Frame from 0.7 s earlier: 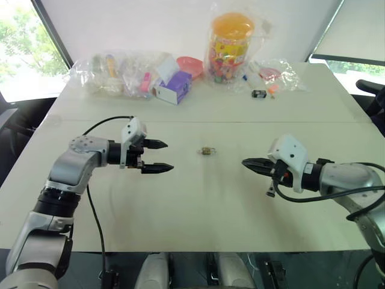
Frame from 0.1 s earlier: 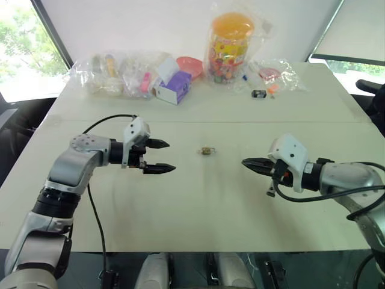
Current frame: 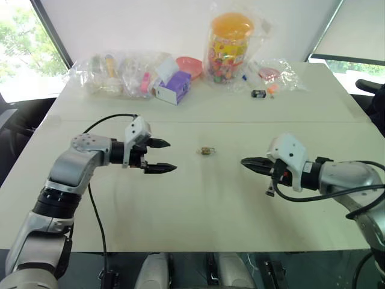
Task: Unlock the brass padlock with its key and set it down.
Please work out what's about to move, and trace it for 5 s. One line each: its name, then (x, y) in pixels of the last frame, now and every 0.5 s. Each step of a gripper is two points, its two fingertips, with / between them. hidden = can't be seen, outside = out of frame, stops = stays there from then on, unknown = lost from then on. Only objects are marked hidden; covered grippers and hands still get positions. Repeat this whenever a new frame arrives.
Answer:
small metal key: (199, 152) (199, 152) (199, 152) (199, 152) (198, 152) (197, 151) (195, 149) (195, 150) (198, 153) (197, 157) (194, 158)
left gripper: (171, 144)/(177, 167) (171, 144)/(179, 167) (172, 144)/(180, 167) (173, 141)/(182, 164) (180, 140)/(189, 160) (189, 143)/(194, 156) (194, 148)/(196, 152) (195, 149)/(197, 151) (199, 152)/(200, 154) (198, 157)/(199, 158) (201, 150)/(206, 163)
right gripper: (241, 161)/(241, 163) (224, 152)/(221, 163) (206, 144)/(202, 163) (202, 145)/(199, 158) (202, 146)/(202, 155) (200, 144)/(201, 153) (198, 143)/(198, 152) (198, 143)/(198, 152) (200, 147)/(201, 156) (199, 151)/(200, 161) (196, 151)/(198, 161)

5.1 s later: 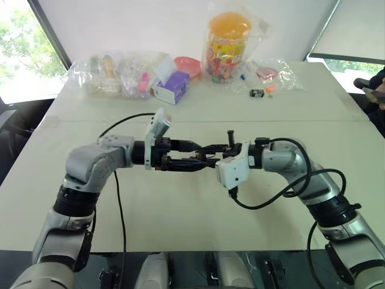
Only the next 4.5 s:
brass padlock: (204, 157) (203, 157) (204, 155) (205, 155) (203, 154) (203, 154) (204, 157) (204, 159) (205, 162) (209, 166)
left gripper: (202, 148)/(208, 164) (196, 154)/(205, 171) (204, 154)/(206, 158) (203, 155)/(205, 158) (203, 153)/(205, 157) (203, 154)/(205, 158) (204, 156)/(206, 160) (203, 157)/(205, 161) (204, 160)/(207, 164) (208, 164)/(211, 167)
right gripper: (196, 151)/(198, 161) (196, 152)/(197, 161) (196, 151)/(199, 161) (211, 151)/(213, 182) (208, 151)/(208, 161) (208, 153)/(208, 155) (211, 157)/(212, 159) (218, 158)/(219, 160) (225, 155)/(225, 158) (223, 157)/(223, 159)

